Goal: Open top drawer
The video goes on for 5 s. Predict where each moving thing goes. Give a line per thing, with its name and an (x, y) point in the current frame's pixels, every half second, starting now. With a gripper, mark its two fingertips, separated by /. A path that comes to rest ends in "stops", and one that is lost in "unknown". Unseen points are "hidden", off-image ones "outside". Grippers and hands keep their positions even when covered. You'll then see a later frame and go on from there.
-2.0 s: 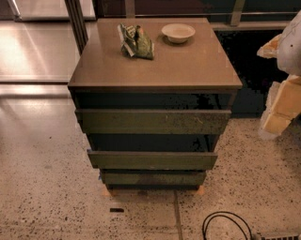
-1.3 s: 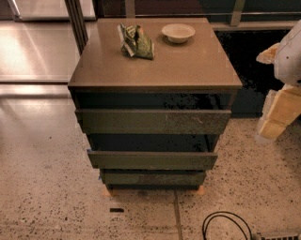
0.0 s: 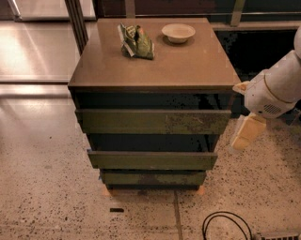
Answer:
robot gripper: (234, 88)/(234, 150) (226, 91)/(225, 152) (218, 94)/(216, 154) (208, 99)/(206, 156) (204, 108)/(202, 160) (196, 109)/(195, 159) (181, 110)/(182, 157) (182, 107)/(181, 154) (183, 105)/(180, 151) (183, 105)/(179, 153) (183, 109)/(180, 156)

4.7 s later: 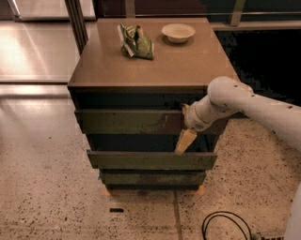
green top drawer: (153, 116) (153, 121) (153, 123) (153, 124) (153, 127) (153, 129) (153, 132) (153, 135) stops
robot gripper: (183, 105)/(178, 153) (183, 110)/(181, 158) (183, 114)/(184, 161) (183, 116)/(185, 164) (182, 120)/(188, 168) (182, 124)/(190, 172) (179, 127)/(190, 177) (178, 131)/(190, 183) (177, 134)/(191, 189) (176, 136)/(192, 192) (177, 134)/(191, 189)

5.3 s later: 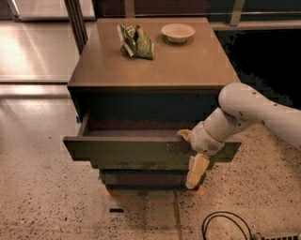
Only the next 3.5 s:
green top drawer: (153, 135) (153, 141) (153, 147) (152, 148) (152, 151) (152, 151) (152, 157) (152, 158)
robot gripper: (177, 133)/(190, 187) (177, 142)/(192, 196) (176, 150)/(195, 208) (176, 153)/(197, 214) (174, 157)/(199, 222) (174, 157)/(198, 221) (173, 166)/(198, 229) (170, 167)/(197, 233)

